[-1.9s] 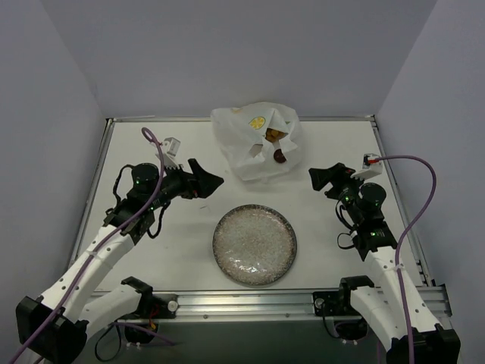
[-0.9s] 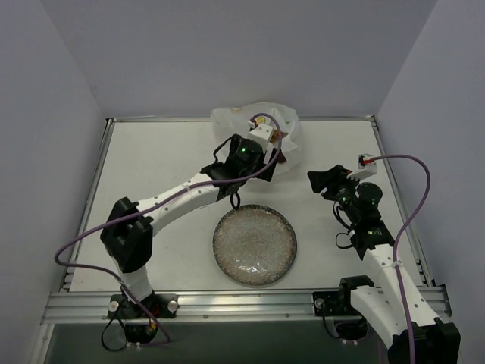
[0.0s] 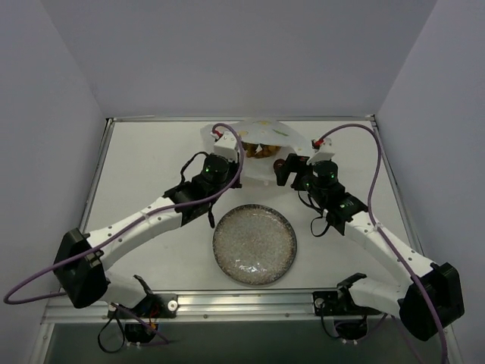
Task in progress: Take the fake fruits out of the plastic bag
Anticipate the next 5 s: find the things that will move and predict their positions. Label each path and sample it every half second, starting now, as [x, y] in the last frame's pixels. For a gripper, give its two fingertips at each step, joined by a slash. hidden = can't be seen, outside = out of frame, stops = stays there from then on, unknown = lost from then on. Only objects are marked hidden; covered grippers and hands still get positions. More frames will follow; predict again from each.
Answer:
white plastic bag with lemon print: [256, 150] [253, 161] [251, 165] [250, 165] [249, 165] [251, 164] [251, 163] [250, 162] [249, 158] [247, 155] [247, 153]
dark red round fruit: [280, 165] hidden hidden hidden hidden hidden [244, 239] stops
bunch of small yellow fruits with leaves: [261, 149] hidden hidden hidden hidden hidden hidden [254, 158] [257, 155] stops
robot's left gripper: [242, 166]/[242, 166] [236, 187]/[236, 187] [238, 189]/[238, 189] [239, 195]/[239, 195] [239, 195]/[239, 195] [234, 187]/[234, 187] [231, 189]/[231, 189] [234, 187]/[234, 187] [237, 180]/[237, 180] stops
robot's right gripper: [278, 169]/[299, 171] [258, 186]/[258, 186] [268, 178]/[275, 177] [266, 177]/[285, 177] [261, 175]/[272, 175] [246, 212]/[256, 209] [228, 238]/[248, 229] [242, 188]/[243, 188] [248, 163]/[249, 163] [239, 150]/[261, 145] [250, 150]/[250, 149]

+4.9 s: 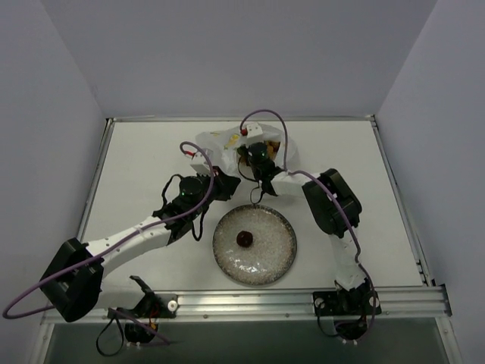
white plastic bag with lemon print: [247, 153] [247, 154] [249, 156] [249, 158] [249, 158] [249, 158] [252, 159] [249, 159] [247, 160] [245, 174] [246, 177]
dark red round fruit: [244, 239] [244, 239] [244, 239] [244, 239] [239, 238] [232, 238] stops
bunch of small yellow fruits with leaves: [258, 152] [248, 154] [264, 192] [272, 222] [267, 231] [261, 230] stops
orange and green mango: hidden [239, 139] hidden hidden hidden hidden hidden hidden [251, 157] hidden hidden
robot's left gripper: [240, 178]/[240, 178] [238, 173]/[238, 173] [237, 168]/[237, 168] [236, 171]/[236, 171] [235, 175]/[235, 175] [234, 175]/[234, 175] [242, 178]/[242, 178] [251, 157]/[251, 157] [251, 145]/[251, 145] [207, 185]/[228, 187] [180, 124]/[205, 120]
robot's right gripper: [250, 148]/[250, 147] [249, 157]/[250, 156] [258, 191]/[259, 191] [274, 226]/[275, 226] [252, 236]/[267, 232] [252, 211]/[257, 210] [260, 175]/[260, 175] [266, 167]/[266, 167] [281, 152]/[301, 153] [288, 169]/[308, 170] [289, 158]/[289, 158]

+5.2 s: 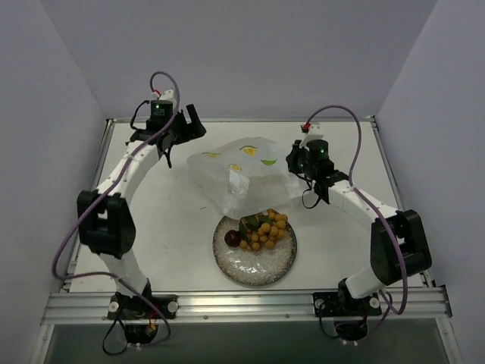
white plastic bag with lemon print: [247, 176] [246, 174] [241, 170] [224, 162] [234, 174] [238, 177] [238, 177] [239, 173] [238, 170] [237, 168] [242, 164]
robot's left gripper: [187, 135]/[206, 129] [190, 165]/[204, 151] [202, 148]/[202, 148] [197, 110]/[197, 110] [201, 138]/[201, 138] [204, 139]/[204, 139] [205, 138]/[205, 138] [202, 134]/[202, 134] [200, 138]/[201, 138] [197, 129]/[197, 129] [201, 131]/[201, 130]
robot's right gripper: [288, 157]/[288, 157] [286, 154]/[286, 154] [282, 153]/[282, 153] [269, 154]/[269, 154] [280, 165]/[293, 165] [259, 129]/[278, 130] [251, 143]/[251, 143] [257, 134]/[257, 134] [257, 133]/[257, 133] [255, 124]/[255, 124] [263, 113]/[263, 113]

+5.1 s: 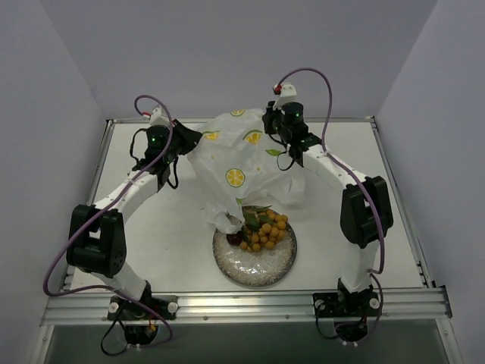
white plastic bag with lemon print: [243, 164] [243, 169] [244, 170] [242, 169] [235, 165] [234, 160] [235, 159] [230, 157] [225, 153] stops
orange and green mango: hidden hidden hidden hidden hidden [234, 182] hidden [234, 177] hidden hidden [230, 168]
robot's left gripper: [200, 132]/[201, 132] [180, 150]/[200, 140] [215, 199]/[238, 199] [228, 202]/[228, 202] [226, 187]/[226, 187] [220, 177]/[220, 177] [220, 168]/[220, 168] [220, 167]/[220, 167] [217, 167]/[217, 167] [217, 171]/[217, 171] [214, 168]/[214, 168]
robot's right gripper: [263, 115]/[263, 115] [259, 129]/[263, 128] [252, 130]/[270, 128] [257, 133]/[278, 131] [244, 188]/[246, 188] [240, 199]/[241, 199] [226, 186]/[245, 180] [221, 179]/[242, 172] [218, 180]/[238, 172] [217, 176]/[232, 170] [228, 180]/[239, 176]

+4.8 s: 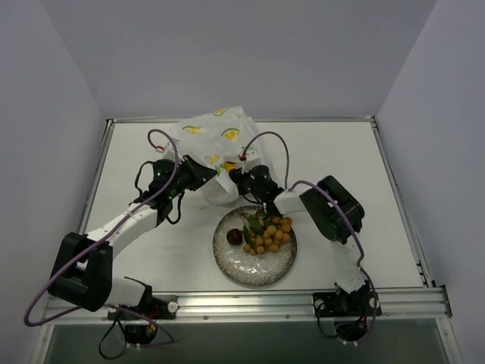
orange and green mango: [229, 166] [234, 171] [239, 182] [232, 243] [237, 257] stops
robot's left gripper: [216, 170]/[216, 170] [213, 166]/[213, 166] [212, 163]/[212, 163] [211, 162]/[211, 162] [212, 160]/[212, 160] [212, 167]/[212, 167] [211, 172]/[211, 172] [212, 172]/[212, 172] [188, 170]/[200, 167] [206, 154]/[227, 160] [216, 154]/[234, 164]
robot's right gripper: [226, 181]/[236, 177] [229, 189]/[240, 184] [240, 186]/[253, 182] [231, 267]/[242, 257] [237, 271]/[250, 264] [236, 257]/[245, 251] [258, 177]/[275, 171] [250, 173]/[265, 160] [256, 150]/[256, 150] [250, 144]/[250, 144] [250, 140]/[250, 140]

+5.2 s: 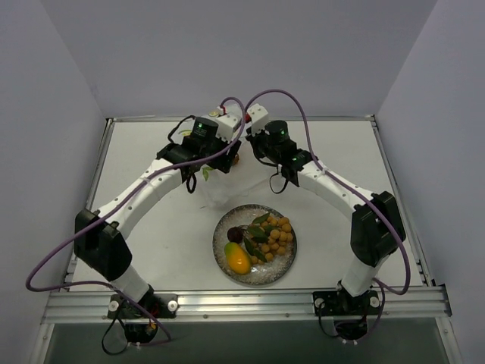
white plastic bag with lemon print: [224, 155] [228, 155] [228, 154] [229, 159] [234, 160] [235, 160] [232, 159] [230, 158] [231, 157] stops
red-orange fruit: [231, 158] hidden [230, 162] [229, 160] hidden [227, 163] [226, 162] hidden hidden hidden [224, 147]
robot's left gripper: [221, 154]/[235, 162] [223, 149]/[223, 149] [224, 137]/[224, 137] [227, 153]/[227, 153] [222, 158]/[222, 158] [224, 150]/[224, 150] [223, 149]/[223, 149] [224, 151]/[224, 151] [227, 153]/[227, 153] [227, 154]/[227, 154] [219, 146]/[219, 146]
robot's right gripper: [251, 140]/[251, 140] [251, 138]/[251, 138] [260, 146]/[265, 144] [226, 180]/[226, 180] [217, 180]/[217, 180] [222, 185]/[223, 185] [216, 174]/[236, 170] [213, 162]/[236, 162] [219, 152]/[239, 156] [225, 158]/[239, 160] [216, 186]/[231, 182]

